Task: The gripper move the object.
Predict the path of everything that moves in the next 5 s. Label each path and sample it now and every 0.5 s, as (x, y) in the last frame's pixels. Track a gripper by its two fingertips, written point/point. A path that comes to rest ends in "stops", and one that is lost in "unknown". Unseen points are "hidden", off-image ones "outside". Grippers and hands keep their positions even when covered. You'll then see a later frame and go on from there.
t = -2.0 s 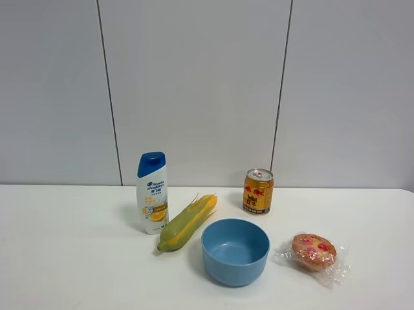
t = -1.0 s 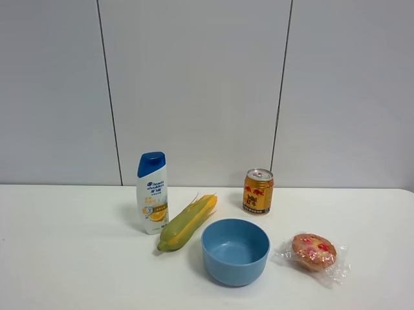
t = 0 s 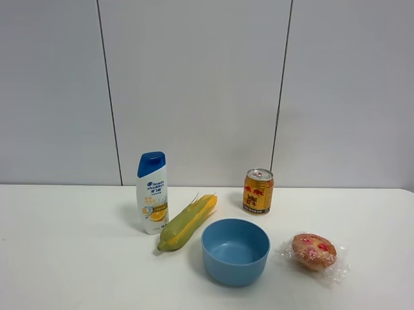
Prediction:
black robot gripper: outside (340, 119)/(387, 127) (312, 97)/(363, 99) (276, 119)/(331, 112) (255, 165)/(302, 156) (248, 170)/(293, 164) (239, 181)/(282, 176) (235, 192)/(277, 187) (233, 194)/(274, 188) (239, 194)/(276, 188) (244, 194)/(275, 187)

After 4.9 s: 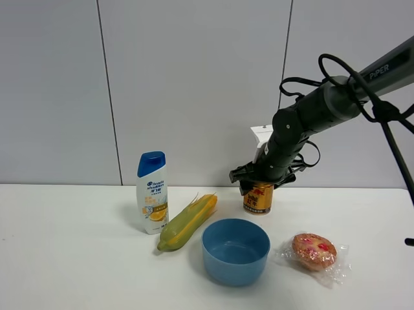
gold Red Bull can: (259, 192) (266, 191) (248, 117) (202, 160) (155, 204) (108, 248) (106, 253) (107, 257) stops
black robot gripper: (243, 194)/(274, 187) (249, 192)/(281, 185) (229, 118)/(267, 107) (187, 163)/(214, 149) (146, 207)/(162, 191) (104, 251)/(109, 233) (105, 261)/(105, 239) (108, 270)/(103, 243) (109, 273)/(102, 244) (98, 239)/(92, 214) (111, 80)/(91, 71)

